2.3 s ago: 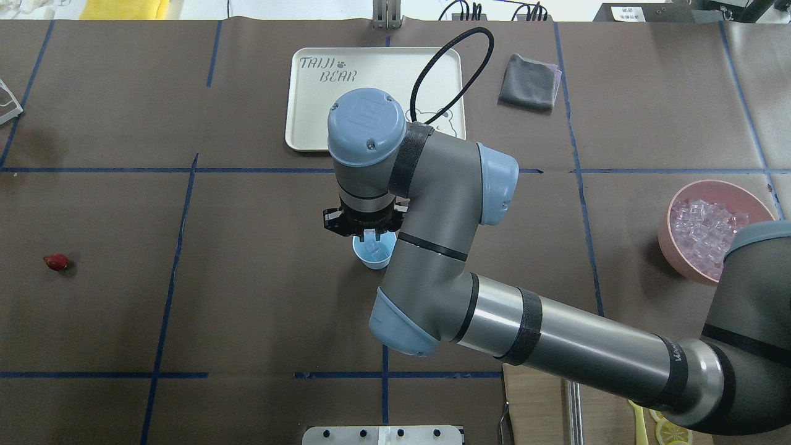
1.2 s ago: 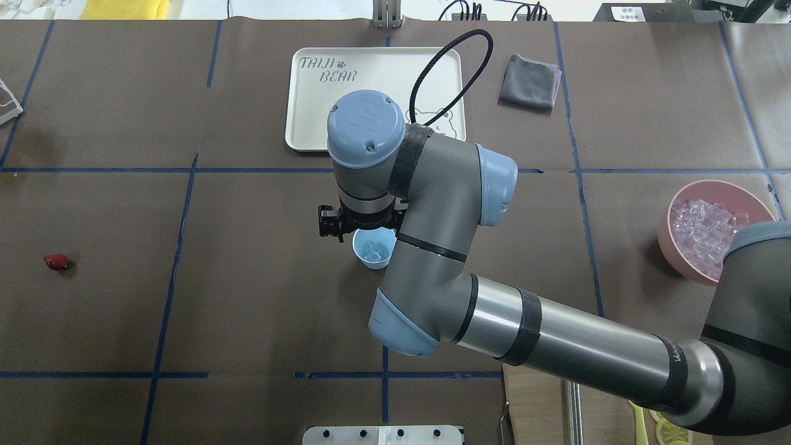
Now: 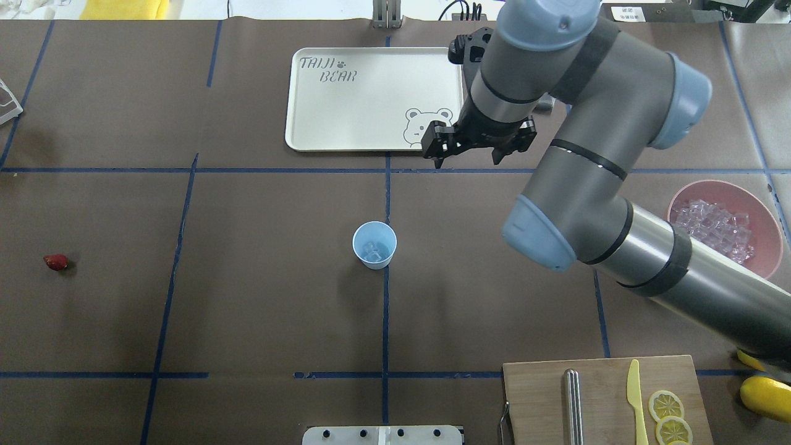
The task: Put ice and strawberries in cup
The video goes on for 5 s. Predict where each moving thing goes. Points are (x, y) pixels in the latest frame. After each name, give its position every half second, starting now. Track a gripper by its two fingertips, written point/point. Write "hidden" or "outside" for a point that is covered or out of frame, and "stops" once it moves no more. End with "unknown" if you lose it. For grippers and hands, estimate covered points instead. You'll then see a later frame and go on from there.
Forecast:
red strawberry: (57, 262) (57, 262) (57, 262) (57, 262) (57, 262) (57, 262) (57, 262) (54, 260) (70, 237) (136, 215) (238, 214)
robot's left gripper: outside outside/(41, 237) (17, 259)/(66, 250) (23, 258)/(71, 250) (28, 258)/(71, 251) (36, 258)/(67, 252) (44, 257)/(62, 254) (47, 260)/(61, 257) (47, 236)/(62, 232) (124, 195)/(140, 190) (230, 210)/(246, 204)
robot's right gripper: (438, 164)/(492, 160) (519, 136)/(571, 128) (589, 115)/(639, 104) (647, 109)/(695, 95) (665, 107)/(713, 92) (669, 106)/(717, 91) (672, 107)/(721, 92) (680, 109)/(729, 94) (720, 112)/(769, 97) outside outside

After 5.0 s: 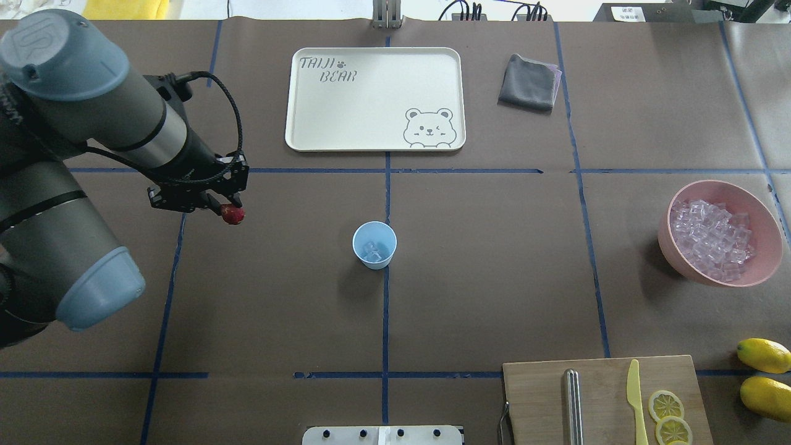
red strawberry: (232, 214) (297, 212) (334, 223) (357, 235) (372, 239) (372, 240) stops
robot's left gripper: (224, 209)/(239, 203) (286, 204)/(301, 199) (324, 218)/(338, 214) (348, 233)/(362, 229) (363, 234)/(377, 230) (365, 233)/(378, 229) (357, 235)/(387, 226) (347, 235)/(396, 221) (324, 211)/(374, 199) (237, 176)/(294, 174) (128, 151)/(188, 158)

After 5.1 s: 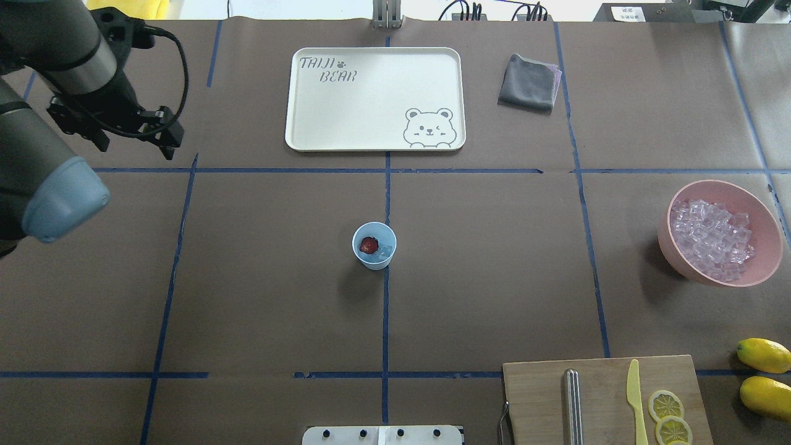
robot's left gripper: (102, 145)/(162, 154) outside outside outside outside outside outside outside outside stops

